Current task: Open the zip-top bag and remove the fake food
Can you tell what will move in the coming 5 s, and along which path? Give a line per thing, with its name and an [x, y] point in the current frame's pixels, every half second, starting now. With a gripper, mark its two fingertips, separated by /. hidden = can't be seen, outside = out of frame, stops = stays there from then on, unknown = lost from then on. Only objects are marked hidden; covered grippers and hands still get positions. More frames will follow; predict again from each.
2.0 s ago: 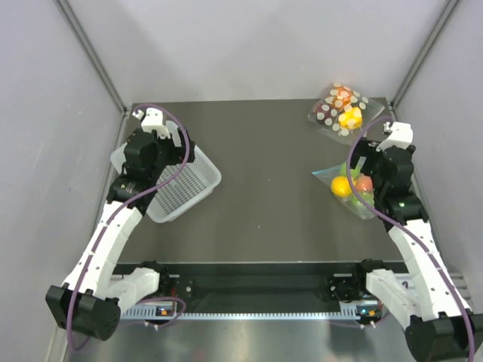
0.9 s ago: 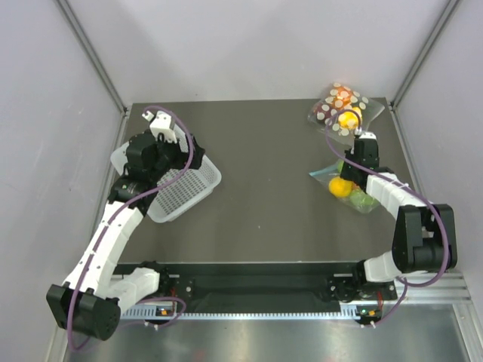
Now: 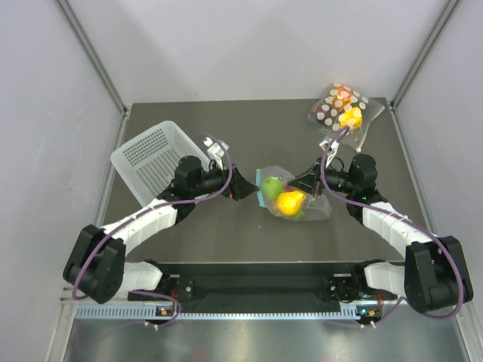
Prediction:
clear zip-top bag with blue zipper: [291, 195] [290, 189] [277, 191] [266, 182] [266, 182] [270, 180] [276, 182] [274, 191] [272, 197] [273, 199] [274, 202]
orange fake peach: hidden [300, 178] [287, 185] [253, 186] [256, 188] [262, 187] [266, 188] [263, 195] [260, 200] [261, 202] [262, 208]
yellow fake pear: [291, 202] [295, 197] [284, 202] [270, 195] [272, 198] [275, 197] [288, 202] [287, 212] [282, 218] stops
round green fake fruit: [272, 187] [274, 182] [268, 185] [265, 171] [270, 175] [274, 177] [280, 178] [277, 189] [275, 195] [276, 197] [274, 201]
oblong green fake fruit: [296, 213] [306, 198] [289, 211] [261, 205] [260, 206] [261, 205] [272, 207] [269, 215] [263, 220] [264, 222] [263, 227]
red fake fruit: [295, 183] [297, 168] [282, 182] hidden hidden hidden [260, 191] [257, 198] [253, 200] [252, 200] [247, 207]
robot's left gripper: [247, 182]/[259, 188] [265, 191]/[268, 192] [261, 189]/[261, 189] [263, 170]/[263, 170] [267, 174]/[267, 174] [255, 172]/[270, 177] [241, 171]/[257, 178] [245, 171]/[260, 178] [256, 179]/[259, 180] [258, 184]/[258, 184] [256, 195]/[256, 195]
robot's right gripper: [287, 182]/[287, 182] [286, 177]/[286, 177] [283, 182]/[292, 170] [273, 184]/[291, 164] [267, 187]/[279, 175] [275, 180]/[275, 180] [286, 175]/[286, 175] [280, 185]/[280, 185] [277, 188]/[277, 188] [278, 195]/[293, 184] [277, 165]/[291, 152]

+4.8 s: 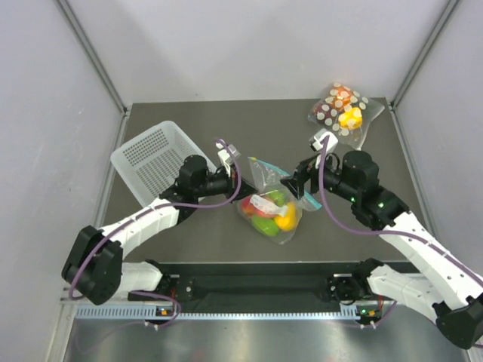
clear zip-top bag with blue zipper: [275, 201] [272, 205] [272, 206] [272, 207] [272, 207] [274, 212] [277, 218] [277, 219] [277, 220] [276, 220] [272, 214]
orange fake peach: [262, 206] [261, 212] [263, 215] [264, 215] [264, 216] [264, 217] [264, 220] [263, 221] [262, 222] [262, 222] [257, 218]
yellow fake pear: [286, 218] [282, 222] [281, 222] [281, 222] [281, 224] [283, 228] [285, 232] [286, 232] [286, 232] [286, 232] [282, 228]
round green fake fruit: [275, 199] [272, 203] [270, 205] [270, 205] [270, 206] [274, 209] [277, 211] [276, 213] [275, 213] [275, 213] [271, 209]
oblong green fake fruit: [265, 225] [261, 230] [260, 231] [260, 232] [261, 232] [262, 234] [262, 236] [263, 238] [263, 238] [263, 238] [260, 235]
red fake fruit: [249, 205] [245, 210] [244, 212] [244, 213] [244, 213] [248, 213] [251, 214] [249, 215] [249, 216] [249, 216] [246, 211]
robot's left gripper: [258, 190]/[258, 190] [256, 196]/[256, 196] [256, 198]/[256, 198] [256, 199]/[256, 199] [256, 199]/[256, 199] [246, 196]/[251, 204] [243, 187]/[253, 201] [257, 186]/[261, 194] [262, 192]/[262, 192] [264, 191]/[264, 191] [251, 179]/[251, 179]
robot's right gripper: [282, 178]/[300, 163] [265, 168]/[274, 156] [254, 172]/[259, 161] [246, 170]/[251, 161] [243, 171]/[244, 169] [248, 170]/[248, 170] [255, 176]/[255, 175] [252, 180]/[252, 180] [255, 183]/[255, 183] [264, 186]/[265, 186] [272, 188]/[272, 188]

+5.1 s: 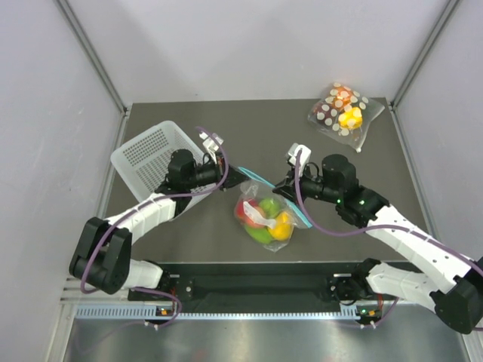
clear zip-top bag with blue zipper: [270, 211] [263, 198] [260, 192] [261, 192] [264, 196] [265, 196] [268, 195] [292, 173] [297, 173] [295, 173] [294, 177]
orange fake peach: [255, 216] [254, 205] [250, 201] [250, 203] [251, 207] [251, 208] [253, 208] [280, 182] [290, 183] stops
yellow fake pear: [281, 227] [281, 214] [277, 207] [277, 206] [278, 206] [278, 205] [281, 206] [304, 187] [315, 185] stops
round green fake fruit: [269, 207] [268, 196] [264, 191] [262, 191] [260, 194] [261, 194] [263, 194] [292, 169] [299, 173] [297, 173] hidden
oblong green fake fruit: [259, 233] [260, 220] [257, 216] [258, 216] [260, 219] [261, 219] [263, 219] [292, 194] [301, 196] stops
red fake fruit: [245, 209] [245, 197] [241, 193] [239, 195] [237, 201] [238, 201] [240, 201] [268, 174] [280, 173] [279, 173] [278, 177]
robot's left gripper: [248, 176]/[248, 176] [239, 165]/[239, 165] [235, 162]/[235, 162] [233, 164]/[233, 164] [234, 172]/[234, 172] [235, 173]/[235, 173] [237, 174]/[237, 174] [267, 150]/[267, 151] [255, 168]/[262, 171] [261, 172]/[268, 173] [273, 171]/[280, 169]
robot's right gripper: [273, 188]/[274, 188] [285, 188]/[285, 188] [292, 190]/[292, 190] [285, 196]/[300, 178] [259, 178]/[272, 160] [261, 175]/[273, 158] [267, 167]/[267, 167] [298, 152]/[298, 152] [296, 157]/[296, 157] [291, 158]/[291, 158] [288, 166]/[288, 166]

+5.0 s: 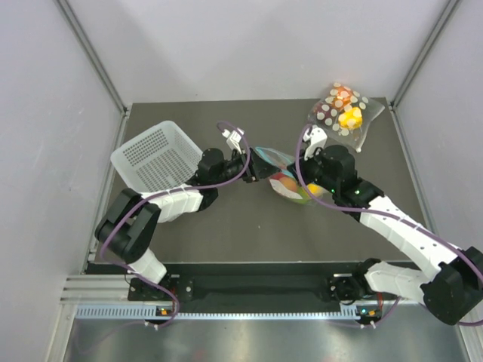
clear zip-top bag with blue zipper: [294, 177] [294, 179] [292, 179] [288, 179] [297, 177] [290, 181] [290, 180] [290, 181] [294, 183] [293, 186] [293, 187]
round green fake fruit: hidden hidden [295, 174] [293, 172] [305, 168] [300, 173] stops
red fake fruit: [278, 177] [275, 175] [278, 174] [274, 174] [288, 168] [284, 177] [284, 175] [284, 176] [284, 177] [287, 181] [286, 183]
robot's left gripper: [274, 170]/[280, 169] [277, 165]/[279, 165] [270, 175]/[270, 175] [256, 182]/[256, 182] [263, 174]/[263, 174] [237, 173]/[255, 183] [261, 173]/[274, 183] [276, 170]/[288, 178] [275, 177]/[290, 188] [281, 189]/[293, 201] [285, 189]/[297, 203]
robot's right gripper: [288, 166]/[288, 166] [285, 170]/[285, 170] [298, 160]/[298, 160] [308, 152]/[308, 152] [318, 151]/[318, 151] [310, 161]/[310, 161] [306, 163]/[306, 163] [302, 170]/[302, 170] [296, 173]/[296, 173] [292, 174]/[292, 174] [290, 177]/[290, 177]

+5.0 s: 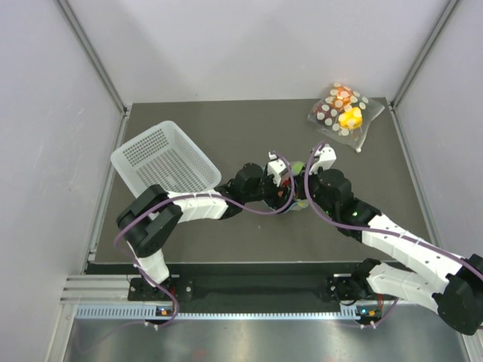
clear zip-top bag with blue zipper: [293, 187] [291, 186] [288, 188] [286, 188] [284, 188] [285, 187] [282, 186] [281, 186] [281, 186] [281, 186] [285, 185]
orange fake peach: [284, 192] [284, 189] [280, 191] [278, 193] [277, 189] [276, 184] [235, 159] hidden [176, 181] hidden [172, 185]
oblong green fake fruit: [300, 200] [299, 200] [294, 197] [294, 196] [292, 195] [291, 193] stops
red fake fruit: [286, 183] [285, 182] [284, 182] [284, 181] [280, 178] [279, 173] stops
robot's left gripper: [285, 190]/[297, 203] [278, 182]/[293, 195] [268, 184]/[285, 197] [270, 190]/[280, 198] [270, 185]/[280, 194] [268, 182]/[279, 191] [239, 162]/[252, 169] [166, 158]/[180, 156] [157, 165]/[183, 159] [194, 163]/[220, 167] [252, 165]/[272, 178]

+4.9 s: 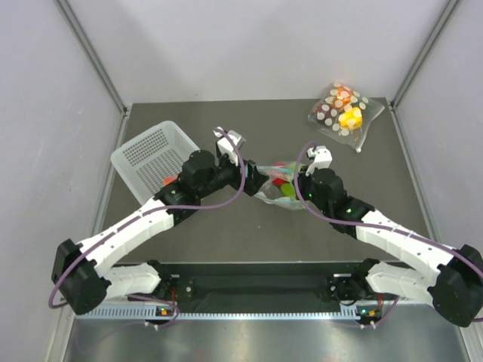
clear zip-top bag with blue zipper: [285, 186] [290, 185] [294, 185] [298, 184] [300, 185] [296, 187] [294, 188] [296, 189] [298, 187] [295, 187] [293, 186]
yellow fake pear: hidden hidden hidden [316, 186] [318, 187] [318, 188] [318, 189] [318, 191] [315, 191] [311, 192] [307, 193]
oblong green fake fruit: [289, 191] [291, 191] [294, 192] [299, 192] [301, 192] [300, 192] [300, 194] [299, 192] [298, 191] [294, 192] [290, 192]
robot's left gripper: [247, 163]/[268, 176] [274, 186]/[289, 199] [278, 185]/[294, 197] [281, 186]/[298, 198] [281, 186]/[298, 198] [276, 195]/[291, 211] [271, 190]/[286, 207] [271, 187]/[289, 201] [277, 184]/[295, 197] [281, 181]/[299, 193] [272, 174]/[293, 179]
robot's right gripper: [294, 180]/[294, 180] [293, 178]/[293, 178] [292, 180]/[292, 180] [295, 180]/[314, 178] [321, 161]/[342, 163] [312, 166]/[331, 167] [307, 175]/[320, 175] [306, 175]/[322, 176] [308, 178]/[324, 179] [310, 180]/[316, 181] [309, 181]/[315, 181]

